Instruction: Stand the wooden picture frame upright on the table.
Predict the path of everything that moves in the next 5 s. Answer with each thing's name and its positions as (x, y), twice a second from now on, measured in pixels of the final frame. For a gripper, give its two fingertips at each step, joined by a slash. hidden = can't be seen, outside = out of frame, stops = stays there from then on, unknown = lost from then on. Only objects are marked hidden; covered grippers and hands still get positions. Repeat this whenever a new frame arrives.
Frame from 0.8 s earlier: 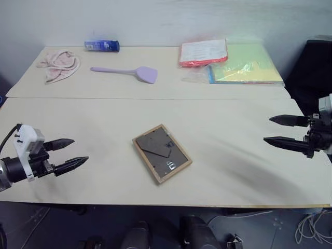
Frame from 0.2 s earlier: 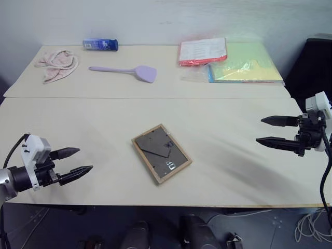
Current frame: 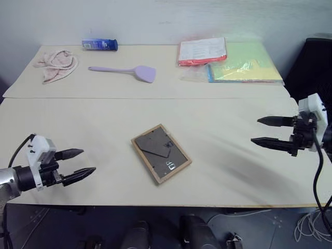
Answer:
wooden picture frame: (162, 154) (162, 154) (164, 152) (166, 151) (168, 149) (171, 147) (173, 139) (177, 131) (181, 129) (182, 126) (176, 125)
left gripper: (84, 151)/(96, 168) (127, 158)/(130, 160) (129, 158)/(133, 159) (132, 158)/(137, 158) (145, 158)/(151, 157) (162, 156)/(167, 155) (166, 150)/(169, 150) (168, 145)/(171, 144) (170, 142)/(173, 142) (170, 139)/(173, 139) (165, 138)/(168, 137)
right gripper: (257, 120)/(251, 140) (199, 140)/(200, 142) (196, 149)/(197, 150) (193, 157)/(195, 158) (189, 161)/(190, 161) (187, 161)/(189, 162) (191, 130)/(188, 142) (184, 111)/(178, 131) (183, 121)/(176, 144) (193, 122)/(188, 148) (225, 113)/(220, 143)

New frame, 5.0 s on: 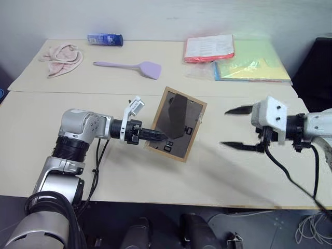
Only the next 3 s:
wooden picture frame: (176, 125) (175, 126) (173, 127) (172, 122) (164, 115) (163, 123) (167, 127)
left gripper: (165, 138)/(168, 137) (162, 135)/(165, 134) (158, 133)/(161, 130) (142, 129)/(145, 131) (121, 120)/(126, 138) (123, 116)/(130, 138) (124, 117)/(130, 138)
right gripper: (225, 113)/(220, 143) (212, 112)/(209, 133) (199, 111)/(198, 123) (190, 108)/(190, 115) (177, 123)/(176, 131) (169, 143)/(167, 153) (176, 147)/(171, 162)

